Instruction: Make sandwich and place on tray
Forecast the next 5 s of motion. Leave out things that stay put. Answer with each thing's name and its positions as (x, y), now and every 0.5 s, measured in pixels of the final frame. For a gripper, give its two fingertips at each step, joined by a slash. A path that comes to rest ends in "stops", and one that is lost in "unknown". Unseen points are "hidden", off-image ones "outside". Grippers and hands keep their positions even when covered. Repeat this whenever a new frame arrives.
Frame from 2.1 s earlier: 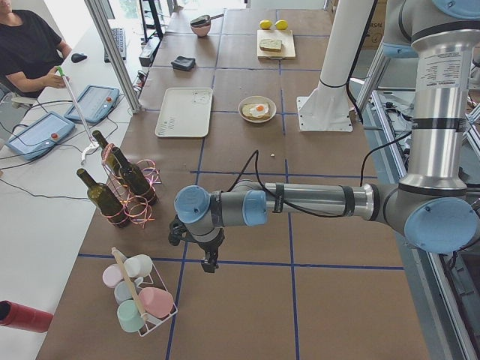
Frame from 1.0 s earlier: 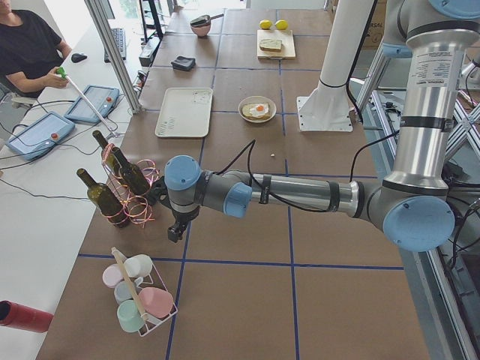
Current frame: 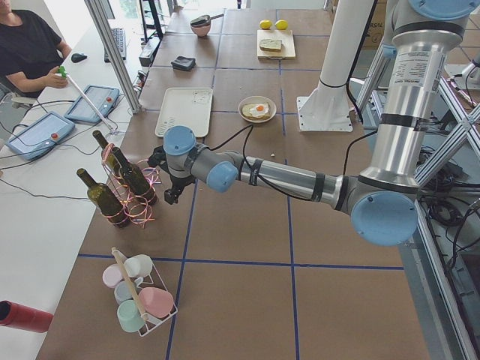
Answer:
plain bread slice: (271, 45) (271, 45) (271, 45) (271, 45) (271, 45) (271, 45) (271, 45) (271, 44) (270, 46) (268, 49) (262, 64)
robot's left gripper: (179, 196)/(194, 178) (196, 169)/(206, 150) (205, 159)/(213, 141) (206, 157)/(213, 138) (205, 157)/(212, 139) (206, 158)/(213, 140) (206, 158)/(213, 140) (206, 157)/(213, 138) (206, 158)/(213, 139) (206, 157)/(213, 139) (209, 148)/(214, 130)
robot's right gripper: (240, 12)/(241, 9) (248, 25)/(249, 21) (260, 34)/(261, 29) (268, 42)/(268, 37) (272, 42)/(272, 37) (272, 44)/(273, 40) (273, 45)/(273, 41) (274, 45)/(274, 44) (273, 45)/(273, 44) (268, 44)/(268, 44) (257, 49)/(257, 49)

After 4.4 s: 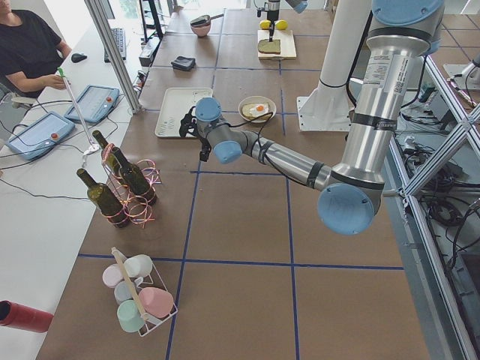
plain bread slice: (269, 47) (263, 61) (256, 76) (250, 91) (252, 96) (253, 102) (255, 106) stops
robot's left gripper: (206, 158)/(213, 139) (209, 150)/(214, 131) (212, 144)/(216, 126) (214, 141)/(217, 123) (214, 141)/(217, 123) (216, 137)/(219, 119) (231, 132)/(233, 115) (249, 129)/(249, 116) (257, 126)/(257, 118) stops
robot's right gripper: (270, 44)/(270, 43) (259, 48)/(259, 48) (246, 59)/(246, 59) (251, 83)/(251, 83) (256, 98)/(256, 98) (257, 102)/(257, 99) (245, 90)/(248, 85) (238, 73)/(240, 66) (234, 64)/(236, 57) (236, 60)/(237, 54) (237, 58)/(238, 52)

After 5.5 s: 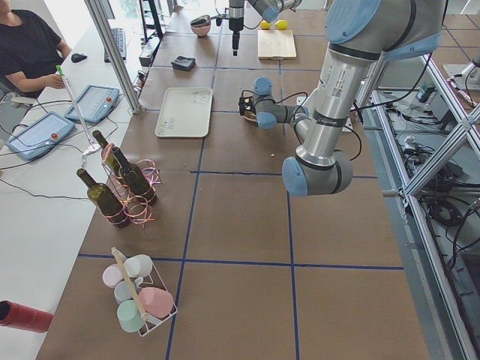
plain bread slice: (255, 106) (252, 101) (230, 94) (206, 86) (196, 93) (186, 101) (182, 105) stops
round plate with egg toast: (257, 110) (255, 104) (233, 97) (209, 89) (199, 96) (190, 103) (185, 107) stops
robot's left gripper: (259, 123)/(259, 122) (256, 118)/(256, 117) (245, 107)/(245, 106) (223, 98)/(222, 97) (200, 107)/(199, 107) (197, 114)/(197, 113) (202, 118)/(197, 111) (206, 122)/(198, 107) (199, 132)/(199, 116) (187, 161)/(193, 145) (180, 206)/(193, 189)
robot's right gripper: (236, 58)/(238, 52) (234, 53)/(234, 47) (229, 40)/(226, 32) (226, 26)/(223, 18) (232, 12)/(230, 6) (234, 10)/(231, 4) (233, 9)/(231, 3) (233, 8)/(231, 2) (234, 7)/(233, 1) (236, 4)/outside (237, 2)/outside

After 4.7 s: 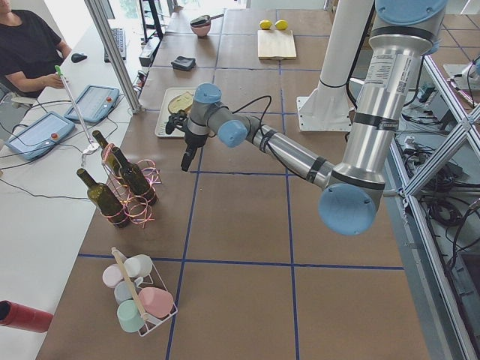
robot's left gripper: (183, 176)/(192, 161) (179, 230)/(194, 211) (180, 261)/(197, 238) (188, 265)/(202, 242) (205, 262)/(215, 237) (208, 261)/(218, 235) (207, 261)/(217, 235) stops

